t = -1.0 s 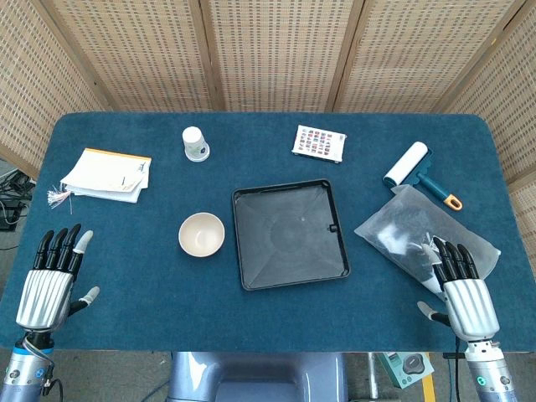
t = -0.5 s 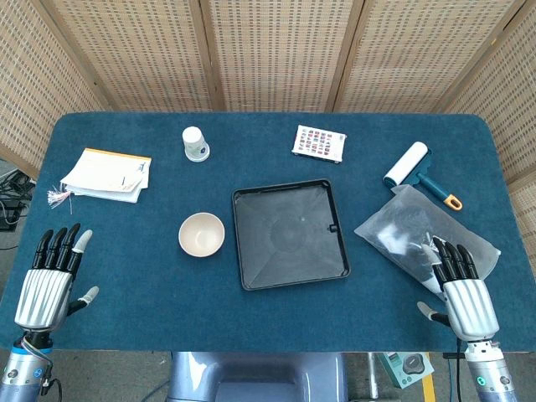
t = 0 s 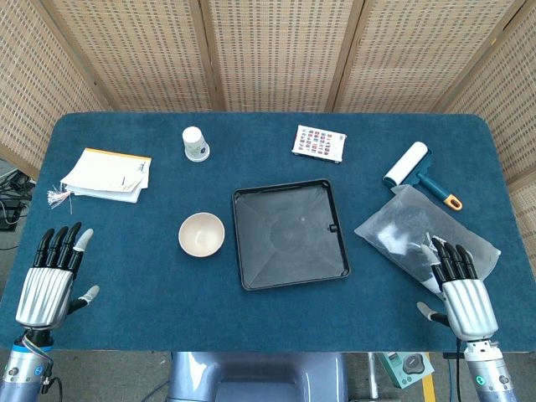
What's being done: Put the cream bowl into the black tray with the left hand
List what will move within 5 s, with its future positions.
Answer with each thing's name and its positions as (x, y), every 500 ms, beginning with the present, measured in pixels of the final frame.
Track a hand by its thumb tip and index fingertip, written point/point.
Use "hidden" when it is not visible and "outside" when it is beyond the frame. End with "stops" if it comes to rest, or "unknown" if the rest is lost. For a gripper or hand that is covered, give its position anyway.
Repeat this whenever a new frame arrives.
cream bowl: (202, 234) (202, 234) (202, 234) (202, 234) (202, 234) (202, 234) (200, 233) (205, 229) (216, 222) (251, 220) (285, 225)
left robot hand: (96, 288)/(90, 231) (116, 277)/(121, 241) (149, 262)/(156, 240) (162, 255)/(169, 239) (175, 255)/(182, 241) (180, 254)/(187, 241) (185, 251)/(191, 241) (190, 248)/(197, 238) (200, 241)/(208, 231) (235, 237)/(243, 228) (271, 239)/(280, 231)
right robot hand: (420, 305)/(423, 247) (420, 304)/(425, 246) (423, 303)/(429, 245) (424, 301)/(430, 244) (425, 301)/(432, 243) (425, 301)/(433, 243) (425, 301)/(434, 243) (426, 301)/(436, 243) (428, 300)/(439, 242) (433, 298)/(446, 240) (437, 295)/(453, 238)

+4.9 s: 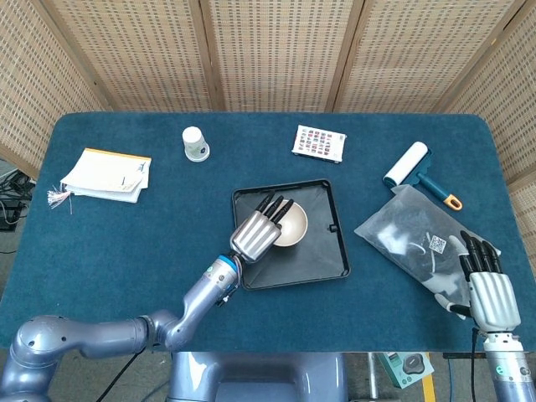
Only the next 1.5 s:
left robot hand: (269, 239)/(278, 230) (279, 242)/(289, 233) (277, 238)/(292, 223) (266, 230)/(287, 202)

